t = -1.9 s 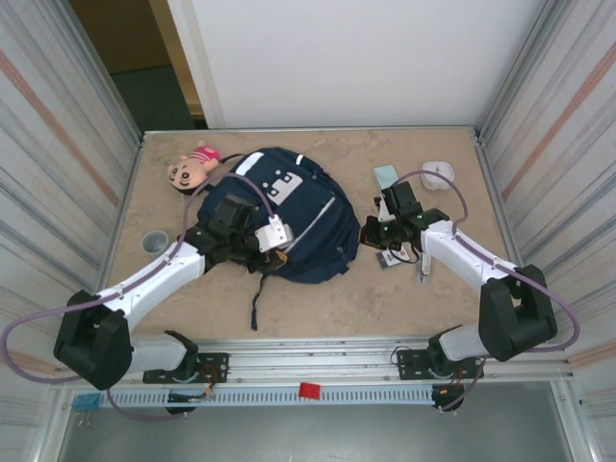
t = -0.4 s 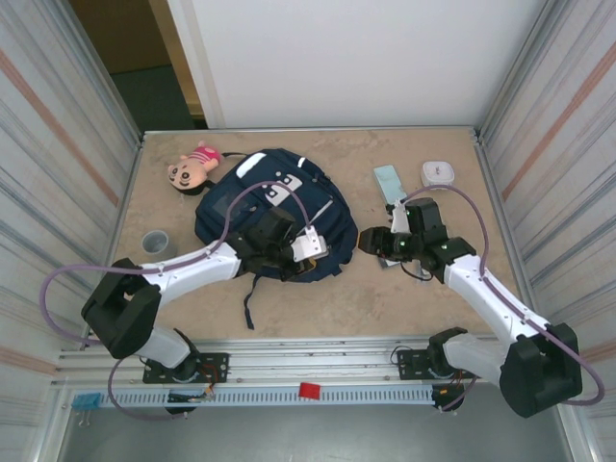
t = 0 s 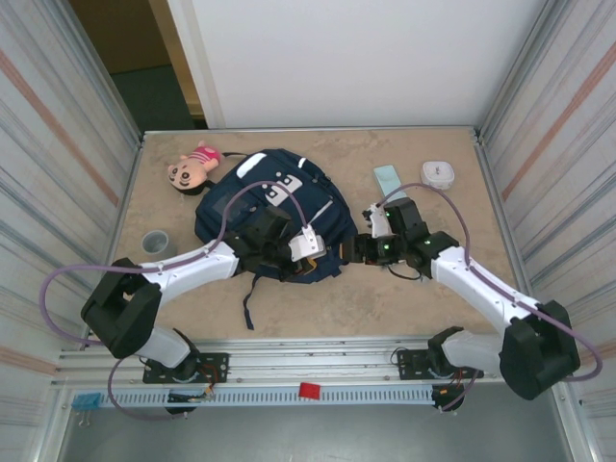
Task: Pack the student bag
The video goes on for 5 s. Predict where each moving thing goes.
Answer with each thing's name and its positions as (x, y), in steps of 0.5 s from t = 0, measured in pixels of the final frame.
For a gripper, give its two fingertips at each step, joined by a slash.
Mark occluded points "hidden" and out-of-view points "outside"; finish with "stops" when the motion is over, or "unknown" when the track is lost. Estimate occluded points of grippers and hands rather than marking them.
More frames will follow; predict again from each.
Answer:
navy blue backpack: (276, 216) (276, 216) (275, 216) (274, 218) (272, 221) (271, 222) (269, 222) (267, 224) (266, 227) (264, 231) (263, 233)
robot's left gripper: (316, 263)/(316, 264) (316, 263)/(316, 263) (315, 262)/(315, 263) (302, 261)/(304, 268) (319, 247)/(326, 268) (322, 262)/(322, 263) (321, 263)/(321, 263) (308, 262)/(308, 263) (305, 252)/(312, 277) (316, 258)/(317, 259) (308, 263)/(309, 264)
robot's right gripper: (341, 253)/(352, 254) (325, 251)/(335, 251) (332, 251)/(333, 251) (337, 249)/(338, 249) (339, 254)/(340, 254) (337, 255)/(337, 255) (332, 257)/(336, 257) (340, 249)/(340, 249) (336, 254)/(336, 254) (337, 255)/(337, 255) (327, 257)/(330, 256)

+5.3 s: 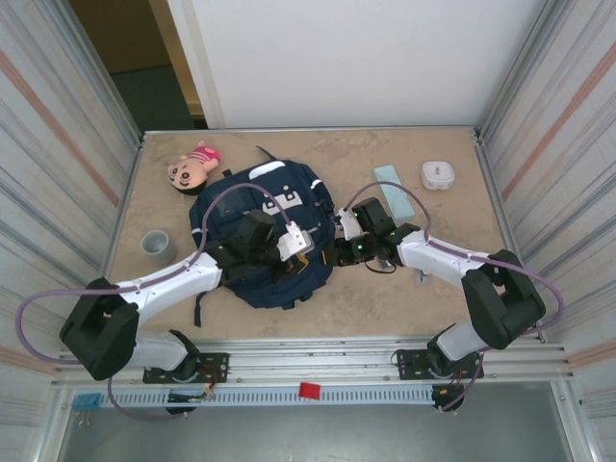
navy blue backpack: (263, 232) (267, 235) (271, 236) (275, 237) (277, 237) (278, 236) (279, 237) (282, 240) stops
robot's left gripper: (308, 261)/(308, 261) (304, 262)/(304, 263) (283, 253)/(288, 274) (307, 249)/(317, 276) (312, 256)/(313, 258) (301, 259)/(301, 261) (300, 257)/(300, 259) (305, 254)/(311, 278) (292, 241)/(296, 271) (295, 252)/(293, 283) (288, 263)/(287, 283)
robot's right gripper: (324, 259)/(328, 258) (342, 245)/(343, 245) (340, 247)/(341, 247) (340, 251)/(340, 251) (347, 242)/(348, 242) (345, 234)/(346, 234) (350, 230)/(354, 231) (365, 224)/(376, 227) (362, 236)/(373, 239) (347, 244)/(360, 247) (331, 265)/(346, 273)

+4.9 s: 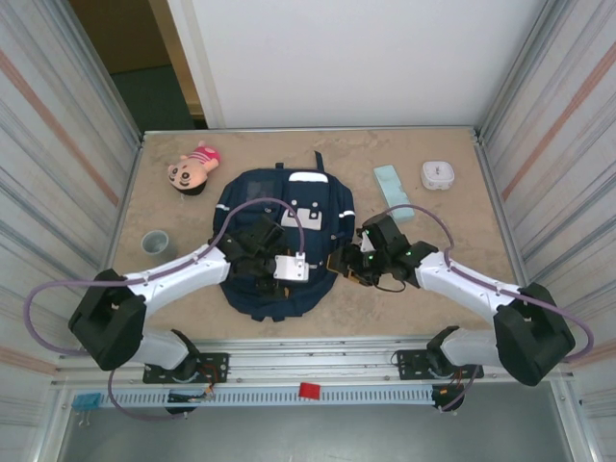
robot's left gripper: (289, 261)/(287, 289) (281, 255)/(282, 256) (282, 251)/(282, 252) (284, 248)/(284, 249) (284, 247)/(284, 248) (289, 236)/(293, 257) (300, 244)/(302, 249) (287, 245)/(287, 246) stops
robot's right gripper: (330, 267)/(345, 275) (343, 247)/(357, 256) (325, 259)/(337, 270) (313, 227)/(328, 230) (308, 238)/(315, 241) (309, 237)/(311, 238) (310, 235)/(312, 236) (333, 219)/(346, 220) (328, 222)/(337, 220) (322, 227)/(327, 226) (321, 227)/(325, 227)

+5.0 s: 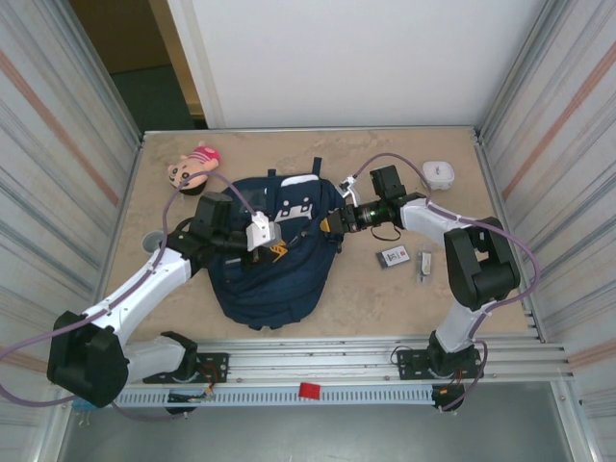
robot's left gripper: (286, 248)/(287, 250) (287, 247)/(287, 248) (286, 246)/(287, 247) (286, 246)/(287, 247) (286, 238)/(286, 239) (286, 236)/(286, 237) (286, 236)/(286, 237) (285, 236)/(286, 237) (285, 235)/(285, 236) (283, 233)/(284, 234) (283, 229)/(283, 230)

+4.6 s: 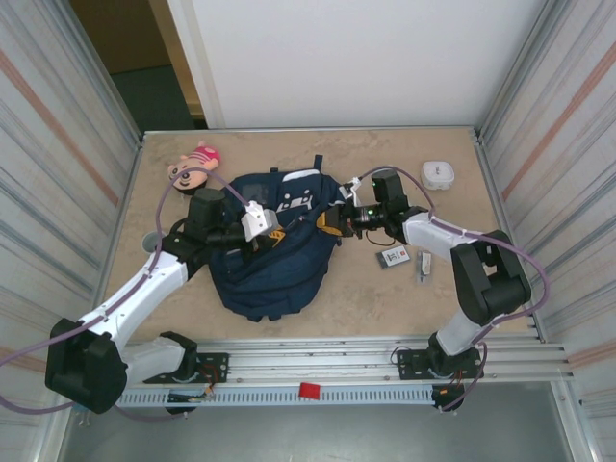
navy blue backpack: (274, 243) (277, 238) (279, 233) (277, 226) (278, 227) (282, 233) (281, 233) (279, 231) (278, 231) (278, 231) (285, 229)
robot's left gripper: (283, 231)/(284, 232) (282, 228)/(282, 229) (285, 222)/(285, 223) (290, 215)/(290, 216) (294, 220)/(294, 220) (300, 228)/(301, 229) (296, 223)/(307, 236) (293, 261)/(311, 265) (292, 254)/(306, 255) (302, 258)/(302, 258) (278, 264)/(279, 264)
robot's right gripper: (317, 224)/(319, 226) (318, 224)/(319, 224) (319, 222)/(319, 222) (303, 236)/(303, 236) (327, 222)/(334, 231) (312, 219)/(317, 230) (309, 217)/(309, 218) (306, 220)/(306, 220) (304, 221)/(304, 222) (304, 222)/(304, 223) (323, 211)/(324, 212)

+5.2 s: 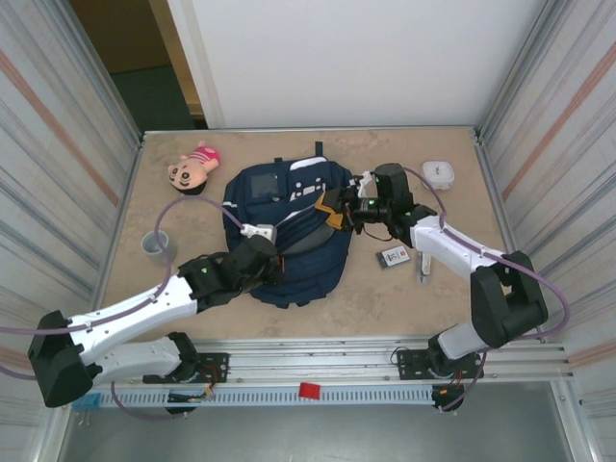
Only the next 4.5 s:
navy blue backpack: (289, 228) (290, 228) (299, 231) (302, 232) (304, 233) (305, 233) (302, 226) (299, 219) (298, 215) (297, 215)
robot's left gripper: (280, 261)/(280, 261) (290, 257)/(291, 257) (258, 243)/(259, 243) (262, 248)/(262, 248) (250, 233)/(251, 233) (250, 221)/(250, 221) (230, 207)/(249, 207) (233, 228)/(252, 224) (255, 238)/(274, 234) (244, 253)/(264, 249)
robot's right gripper: (316, 206)/(322, 216) (303, 226)/(305, 228) (324, 200)/(326, 204) (301, 213)/(309, 224) (314, 198)/(315, 200) (316, 195)/(317, 196) (313, 197)/(314, 198) (293, 200)/(294, 201) (301, 219)/(308, 226) (354, 230)/(371, 242)

